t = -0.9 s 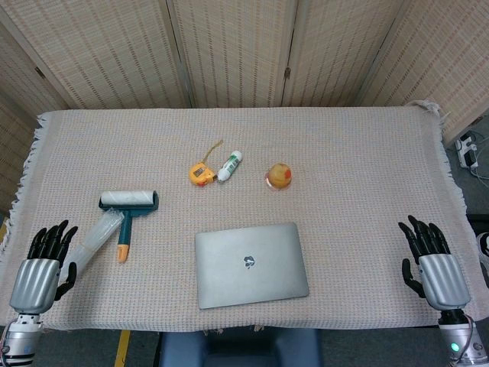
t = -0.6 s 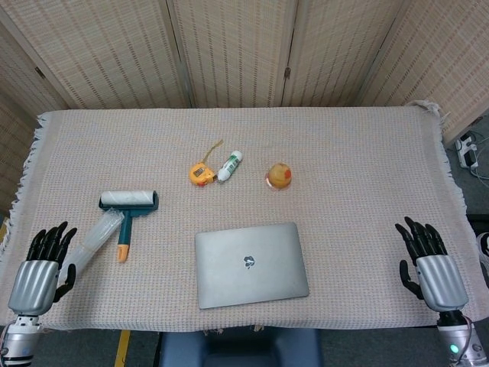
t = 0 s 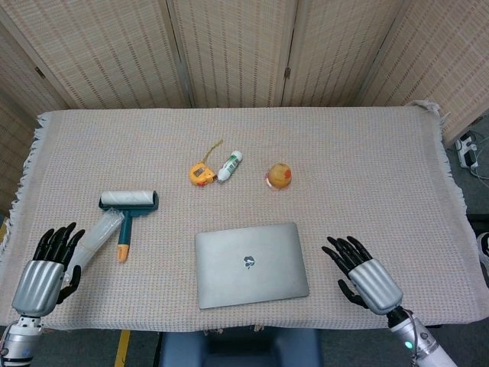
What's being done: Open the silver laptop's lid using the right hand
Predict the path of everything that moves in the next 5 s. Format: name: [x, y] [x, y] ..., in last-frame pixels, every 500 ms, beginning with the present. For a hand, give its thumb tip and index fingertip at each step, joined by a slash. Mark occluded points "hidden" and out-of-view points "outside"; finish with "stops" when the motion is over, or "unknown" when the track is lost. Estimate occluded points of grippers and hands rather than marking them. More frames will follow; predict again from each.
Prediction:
silver laptop: [251, 265] [251, 265] [251, 265] [250, 262] [250, 260] [248, 253] [245, 245] [243, 240] [243, 237] stops
left robot hand: [77, 267]/[83, 231] [82, 270]/[89, 235] [81, 271]/[89, 236] [79, 271]/[86, 236] [77, 271]/[84, 236] [76, 271]/[83, 236] [87, 273]/[95, 240] [116, 284]/[132, 256] [146, 287]/[165, 262] [171, 287]/[193, 264] [187, 287]/[210, 265]
right robot hand: [340, 281]/[322, 248] [274, 304]/[246, 273] [254, 304]/[224, 277] [251, 302]/[221, 275] [249, 298]/[221, 271] [246, 292]/[220, 269] [239, 281]/[216, 263] [233, 273]/[212, 253] [232, 268]/[212, 248] [231, 265]/[212, 244] [231, 263]/[212, 243]

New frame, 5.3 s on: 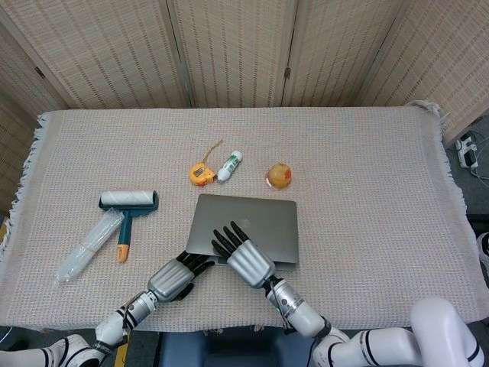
silver laptop: [243, 232] [244, 229] [244, 228] [244, 227] [244, 224] [244, 217] [242, 212] [240, 209] stops
left robot hand: [192, 285]/[214, 263] [193, 285]/[215, 263] [193, 285]/[215, 263] [193, 285]/[215, 263] [193, 285]/[215, 263] [192, 285]/[214, 263] [192, 285]/[214, 264] [190, 286]/[212, 264] [187, 285]/[209, 263] [172, 279]/[192, 254] [136, 259]/[151, 228]
right robot hand: [231, 262]/[212, 242] [235, 259]/[217, 237] [235, 252]/[220, 228] [243, 228]/[230, 200] [252, 200]/[240, 170] [258, 182]/[246, 150] [258, 172]/[248, 140] [263, 164]/[253, 131] [274, 166]/[263, 132] [308, 193]/[291, 158] [363, 226]/[350, 190]

